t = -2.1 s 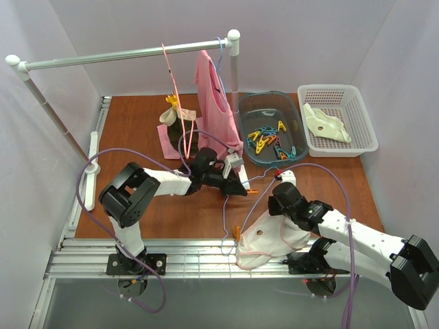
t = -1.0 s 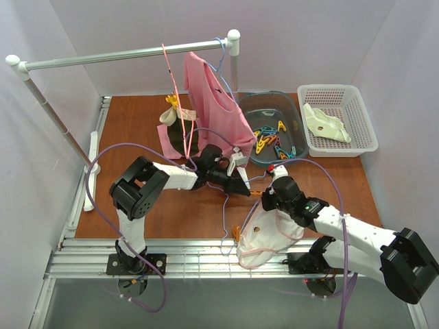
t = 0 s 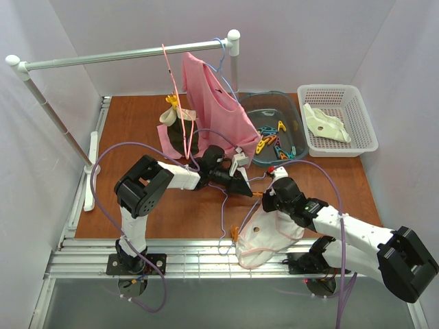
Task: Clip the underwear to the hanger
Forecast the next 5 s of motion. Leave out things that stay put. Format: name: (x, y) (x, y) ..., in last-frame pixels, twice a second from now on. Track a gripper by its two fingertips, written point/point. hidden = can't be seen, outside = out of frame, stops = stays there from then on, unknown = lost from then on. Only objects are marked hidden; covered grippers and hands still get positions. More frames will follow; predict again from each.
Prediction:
left gripper: (252, 196)/(252, 192) (253, 197)/(254, 193) (253, 197)/(254, 193) (252, 198)/(253, 194) (252, 198)/(252, 194) (252, 199)/(253, 195) stops

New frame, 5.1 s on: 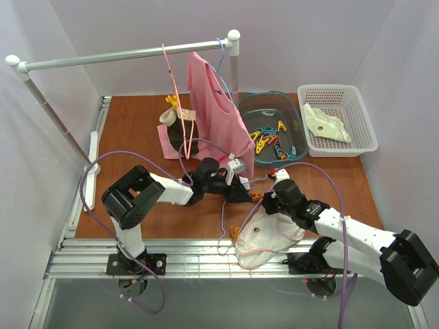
orange clothespin: (256, 197) (261, 196) (255, 197) (250, 198) (247, 199) (246, 198) (247, 198) (247, 197) (249, 197) (257, 196) (259, 196)
orange clothespin: (235, 234) (235, 234) (235, 234) (235, 234) (235, 234) (235, 234) (235, 234) (237, 233) (245, 233) (253, 234) (252, 234)
white underwear with pink trim: (268, 235) (268, 234) (266, 234) (264, 234) (263, 234) (262, 234) (262, 234) (267, 233) (278, 232) (284, 235) (284, 233)
light blue wire hanger: (239, 203) (239, 203) (239, 203) (239, 203) (239, 203) (239, 203) (239, 203) (241, 202) (248, 202) (253, 202) (253, 203)
left gripper: (252, 202)/(250, 195) (246, 198)/(242, 187) (248, 200)/(242, 185) (249, 202)/(243, 182) (250, 205)/(244, 183) (250, 207)/(246, 189) (249, 207)/(246, 195) (248, 205)/(244, 198) (248, 205)/(246, 199) (255, 204)/(253, 198) (257, 203)/(255, 198)
right gripper: (265, 209)/(263, 203) (268, 210)/(266, 204) (262, 209)/(261, 204) (257, 207)/(256, 204) (253, 206)/(253, 203) (254, 205)/(254, 202) (255, 205)/(255, 202) (265, 205)/(264, 202) (280, 207)/(279, 202) (280, 205)/(279, 201) (279, 198)/(278, 194)

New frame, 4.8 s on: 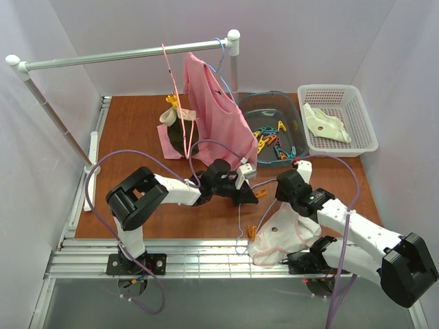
orange clothespin: (260, 195) (257, 197) (260, 200) (263, 203) (264, 208) (264, 210) (263, 209) (264, 209) (264, 210) (262, 211) (258, 208)
orange clothespin: (252, 234) (252, 234) (260, 239) (268, 244) (266, 244) (264, 243) (265, 243) (269, 243) stops
white underwear with pink trim: (284, 234) (284, 232) (288, 231) (293, 230) stops
light blue wire hanger: (253, 203) (253, 203) (255, 209) (257, 215) (252, 216) (250, 215) (251, 215) (253, 214) (255, 214) (253, 215) (252, 217)
left gripper: (258, 202)/(256, 197) (256, 205)/(254, 199) (258, 208)/(256, 202) (260, 210)/(259, 204) (260, 215)/(260, 209) (259, 217)/(259, 211) (259, 216)/(259, 210) (259, 216)/(260, 210) (259, 217)/(260, 211) (256, 218)/(257, 212) (252, 215)/(253, 209)
right gripper: (278, 200)/(276, 196) (281, 194)/(279, 191) (275, 192)/(273, 189) (269, 191)/(268, 186) (263, 193)/(262, 188) (261, 194)/(259, 190) (262, 194)/(260, 190) (264, 194)/(262, 190) (265, 195)/(264, 191) (263, 196)/(262, 192) (259, 193)/(258, 189)

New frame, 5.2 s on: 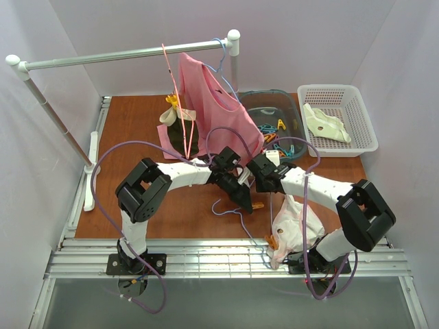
orange clothespin: (257, 206) (252, 206) (255, 209) (250, 208) (248, 195) (250, 196) (252, 196) (253, 199) (249, 202) (244, 203) (241, 201)
orange clothespin: (272, 242) (269, 247) (268, 246) (268, 245) (268, 245) (268, 245) (267, 242) (264, 237) stops
white underwear with pink trim: (295, 230) (296, 232) (295, 236) (295, 236) (295, 235) (294, 235) (290, 231) (284, 223) (280, 220) stops
light blue wire hanger: (252, 218) (246, 225) (245, 224) (245, 223) (245, 223) (245, 223) (243, 222) (240, 220) stops
left gripper: (250, 212)/(252, 207) (246, 212)/(248, 207) (250, 216)/(251, 210) (245, 215)/(246, 208) (244, 204)/(244, 197) (246, 204)/(245, 198) (249, 205)/(247, 199) (249, 206)/(248, 201) (245, 210)/(244, 204) (241, 211)/(240, 205) (239, 209)/(237, 203)
right gripper: (258, 192)/(257, 188) (250, 200)/(248, 196) (254, 209)/(252, 205) (256, 210)/(254, 206) (279, 206)/(277, 202) (280, 208)/(279, 204) (275, 202)/(274, 199) (267, 195)/(266, 192) (257, 191)/(255, 188) (254, 190)/(252, 187) (257, 191)/(256, 188)

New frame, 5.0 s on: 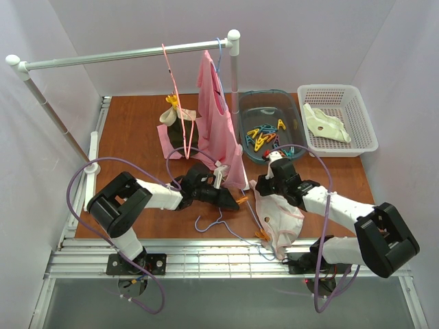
right gripper: (257, 191)/(256, 188) (257, 198)/(255, 194) (254, 196)/(252, 191) (249, 199)/(247, 194) (250, 197)/(248, 193) (249, 197)/(248, 193) stops

